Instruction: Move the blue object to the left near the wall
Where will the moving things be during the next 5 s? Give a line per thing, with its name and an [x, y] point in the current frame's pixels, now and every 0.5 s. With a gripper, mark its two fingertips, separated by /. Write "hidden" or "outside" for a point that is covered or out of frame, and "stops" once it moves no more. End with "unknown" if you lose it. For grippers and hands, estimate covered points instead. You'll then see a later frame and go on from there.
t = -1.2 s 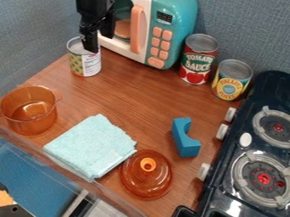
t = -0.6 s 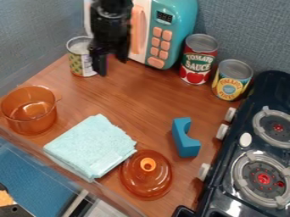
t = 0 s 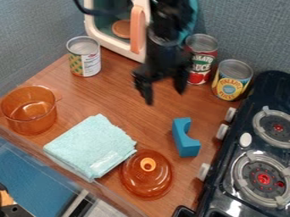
blue arch block: [185, 137] [185, 137] [185, 137] [180, 134] [154, 104] [116, 73] [73, 71] [50, 76] [47, 77] [45, 78] [44, 78]
black robot gripper: [150, 104]/[180, 94] [163, 133]/[196, 127] [168, 141]/[194, 136] [169, 141]/[185, 135] [145, 114]/[157, 105] [109, 84]/[119, 73] [69, 83]/[76, 71] [47, 88]/[53, 75] [42, 91]/[50, 75] [39, 93]/[50, 74] [38, 94]/[50, 73]

